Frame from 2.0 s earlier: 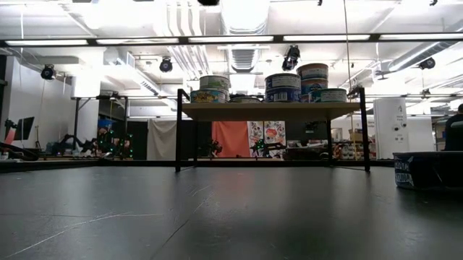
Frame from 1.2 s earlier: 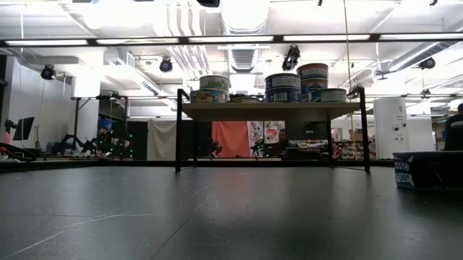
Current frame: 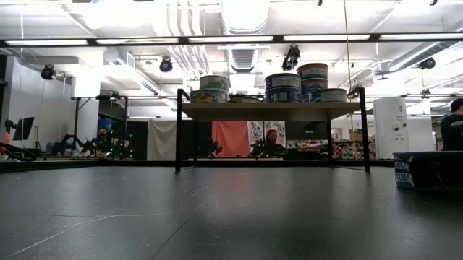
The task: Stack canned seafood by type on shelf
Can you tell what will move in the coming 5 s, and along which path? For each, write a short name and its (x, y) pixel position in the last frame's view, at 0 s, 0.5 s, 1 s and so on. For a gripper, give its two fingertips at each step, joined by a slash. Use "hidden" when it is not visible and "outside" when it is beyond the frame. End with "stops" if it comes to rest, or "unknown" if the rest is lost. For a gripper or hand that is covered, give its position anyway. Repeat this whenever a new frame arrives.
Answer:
orange-labelled seafood can: hidden hidden hidden (315, 29) (315, 36) (310, 49) (311, 53) stops
left gripper: outside outside outside (197, 8)/(203, 4) (184, 16)/(194, 10) (180, 22)/(191, 14) (178, 25)/(189, 17) (178, 25)/(189, 18) (176, 28)/(187, 21) stops
right gripper: outside outside outside (317, 32)/(319, 19) (317, 39)/(319, 26) (312, 52)/(313, 39) (313, 56)/(313, 43) stops

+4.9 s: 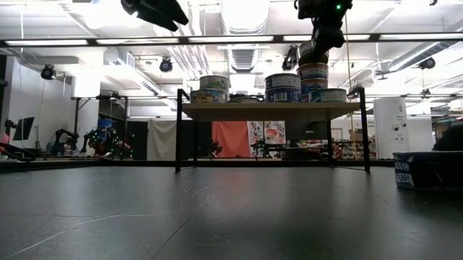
left gripper: (176, 29)/(187, 22) (176, 29)/(187, 22) (176, 29)/(187, 22) (176, 29)/(187, 22) (176, 29)/(187, 22) (183, 33)/(194, 22) (194, 38)/(206, 20) (206, 43)/(217, 19) (221, 58)/(233, 31) (241, 75)/(258, 50) (263, 91)/(287, 66)
right gripper: (313, 58)/(315, 45) (312, 59)/(313, 45) (309, 60)/(312, 47) (308, 59)/(312, 46) (309, 58)/(313, 44) (325, 55)/(328, 38) (351, 50)/(353, 30) (377, 46)/(378, 22) (409, 74)/(408, 43) outside outside

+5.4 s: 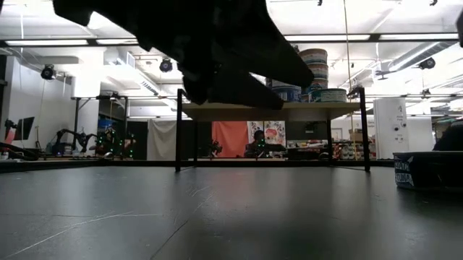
dark blue tuna can: (446, 171) (446, 171) (427, 171) (405, 171) (383, 171) (366, 171) stops
left gripper: (281, 105)/(312, 80) (295, 111)/(303, 103) (293, 111)/(297, 106) (304, 108)/(308, 103) (317, 105)/(321, 100) (328, 108)/(332, 103) (335, 128)/(339, 122) (340, 142)/(344, 136) (341, 139)/(345, 134) (341, 139)/(345, 133) (339, 143)/(343, 138)
right gripper: outside outside outside outside outside (386, 121)/(382, 116) (402, 108)/(397, 103) (414, 98)/(409, 93) (413, 94)/(409, 89) (408, 95)/(405, 90) (394, 107)/(391, 102)

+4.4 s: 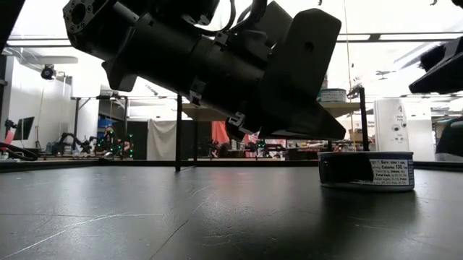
dark blue tuna can: (366, 171) (366, 171) (366, 171) (365, 171) (365, 171) (366, 171) (368, 170) (370, 166) (371, 161) (371, 158) (366, 153)
left gripper: (341, 137)/(345, 132) (339, 142)/(343, 137) (337, 148)/(340, 142) (335, 151)/(339, 145) (335, 151)/(339, 145) (335, 151)/(339, 145) (335, 151)/(339, 145) (335, 152)/(339, 146) (335, 154)/(339, 147) stops
right gripper: (412, 92)/(409, 87) (398, 104)/(395, 99) (394, 123)/(389, 119) (410, 122)/(403, 118) (398, 126)/(400, 105) (393, 138)/(395, 113) (389, 142)/(391, 116) (391, 135)/(398, 132) (393, 129)/(405, 148) (387, 126)/(406, 147) (375, 122)/(398, 141)

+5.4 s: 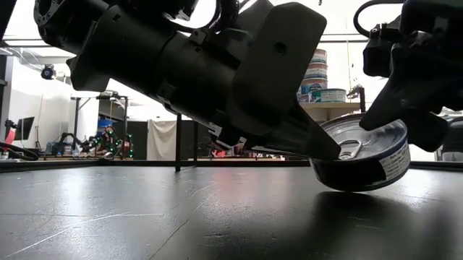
dark blue tuna can: (359, 152) (356, 148) (354, 144) (347, 133) (320, 101) (296, 88) (290, 70) (286, 48) (285, 40) (289, 43) (282, 25)
left gripper: (336, 157)/(341, 150) (330, 121)/(336, 113) (325, 86)/(330, 76) (309, 51)/(316, 41) (265, 26)/(270, 18) (249, 25)/(252, 16) (240, 36)/(245, 16) (248, 49)/(259, 16) (253, 48)/(267, 19) (258, 42)/(273, 25) (257, 30)/(271, 15)
right gripper: (362, 125)/(387, 142) (361, 125)/(383, 136) (360, 124)/(379, 130) (355, 118)/(371, 120) (330, 90)/(343, 94) (307, 77)/(317, 80) (303, 60)/(307, 65) (299, 39)/(302, 48) (293, 25)/(297, 37) (289, 16)/(297, 31) (290, 9)/(301, 18)

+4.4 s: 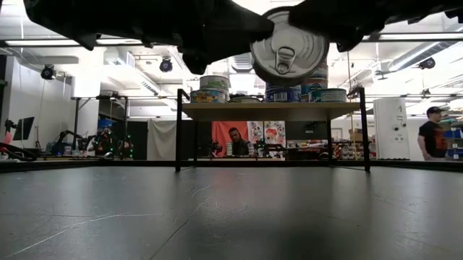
dark blue tuna can: (290, 46) (283, 28) (277, 11) (272, 0) (277, 0) (280, 7) (275, 24) (284, 41) (281, 58) stops
left gripper: (258, 45)/(273, 27) (257, 33)/(272, 17) (255, 20)/(270, 6) (255, 9)/(268, 0) (247, 2)/(258, 0) (232, 0)/(236, 0) (215, 2)/(213, 1) (215, 8)/(213, 5) stops
right gripper: (289, 17)/(296, 33) (290, 11)/(300, 21) (290, 4)/(305, 8) (287, 0)/(298, 1) (286, 0)/(293, 0) (285, 6)/(292, 3) (279, 20)/(283, 11) (289, 39)/(288, 28) (286, 58)/(287, 45) stops

